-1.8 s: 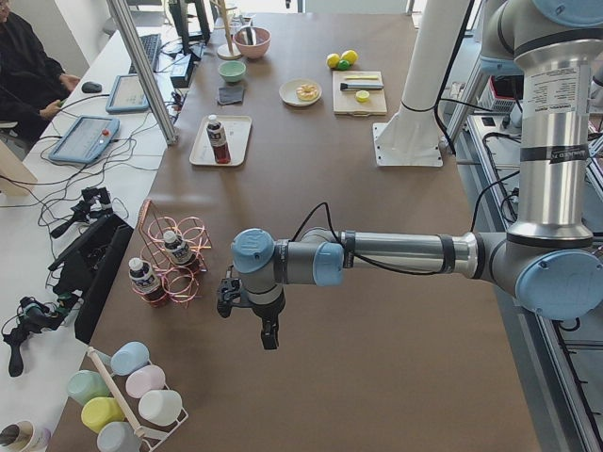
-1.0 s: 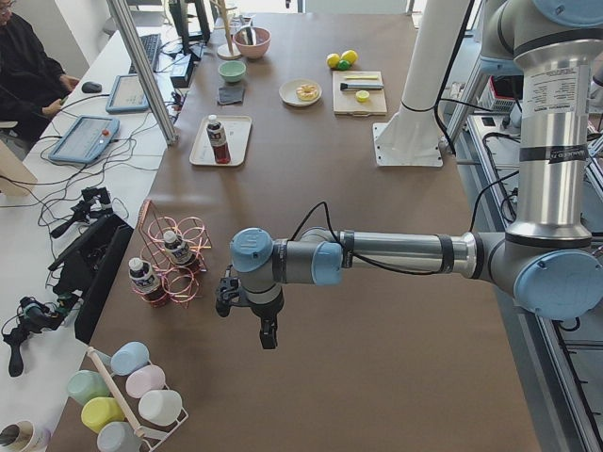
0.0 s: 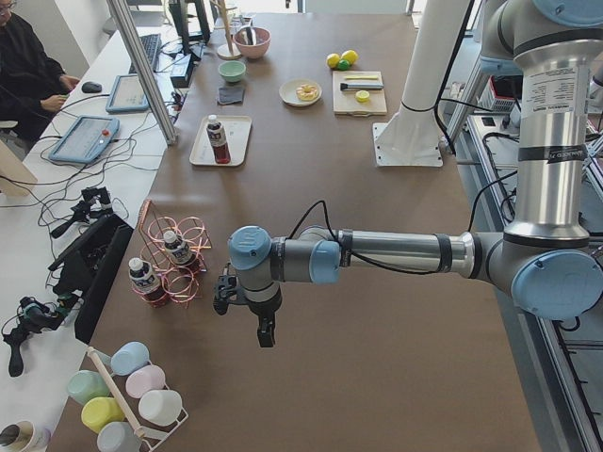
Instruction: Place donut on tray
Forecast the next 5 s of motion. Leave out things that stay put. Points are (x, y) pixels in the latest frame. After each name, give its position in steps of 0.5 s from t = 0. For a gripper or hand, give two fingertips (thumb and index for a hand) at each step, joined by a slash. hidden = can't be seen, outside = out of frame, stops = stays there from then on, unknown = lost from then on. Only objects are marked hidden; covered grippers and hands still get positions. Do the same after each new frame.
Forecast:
right gripper: outside outside outside outside (285, 16)/(285, 13) (287, 39)/(289, 35) (289, 63)/(293, 58) (296, 77)/(299, 72) (298, 81)/(300, 76) (298, 77)/(299, 73) (296, 73)/(297, 69)

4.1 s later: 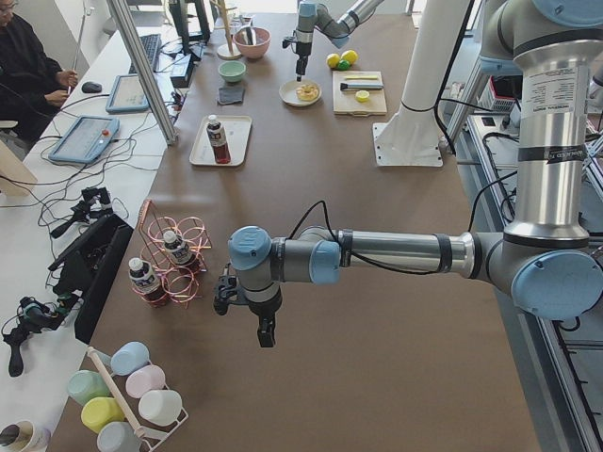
cream round plate: (301, 92) (297, 87) (293, 82) (287, 79) (267, 84) (246, 89) (233, 99) (226, 114) (222, 124) (222, 128) (222, 130)
glazed yellow donut: (306, 91) (302, 87) (297, 83) (290, 81) (270, 86) (249, 91) (236, 101) (230, 116) (226, 127) (225, 130) (225, 132)
right gripper: (299, 81)/(301, 76) (297, 77)/(299, 73) (296, 72)/(297, 69) (293, 69)/(294, 67) (275, 75)/(276, 72) (257, 80)/(259, 77) (246, 90)/(248, 87) (240, 105)/(242, 102) (236, 113)/(239, 111) (234, 114)/(239, 112) (237, 106)/(244, 104)
human hand on the left: (66, 91)/(68, 95) (66, 91)/(68, 95) (66, 91)/(68, 95) (66, 91)/(68, 95) (66, 91)/(68, 95) (66, 91)/(69, 95) (66, 91)/(69, 95) (66, 91)/(69, 95) (64, 94)/(67, 98) (61, 102)/(62, 107) (59, 106)/(59, 111)

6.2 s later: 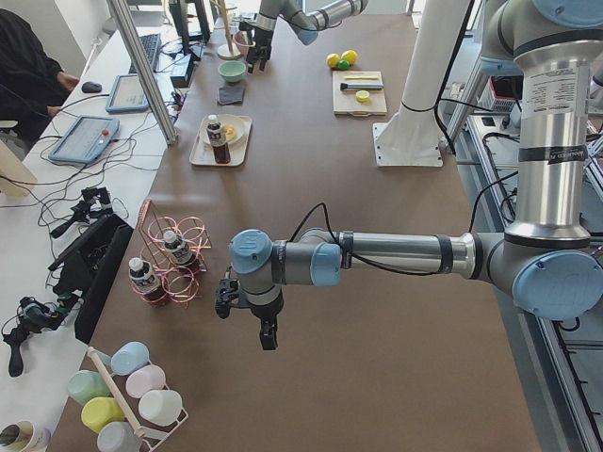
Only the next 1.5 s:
right gripper: (250, 73)/(262, 71) (269, 46)/(275, 43) (285, 24)/(285, 21) outside

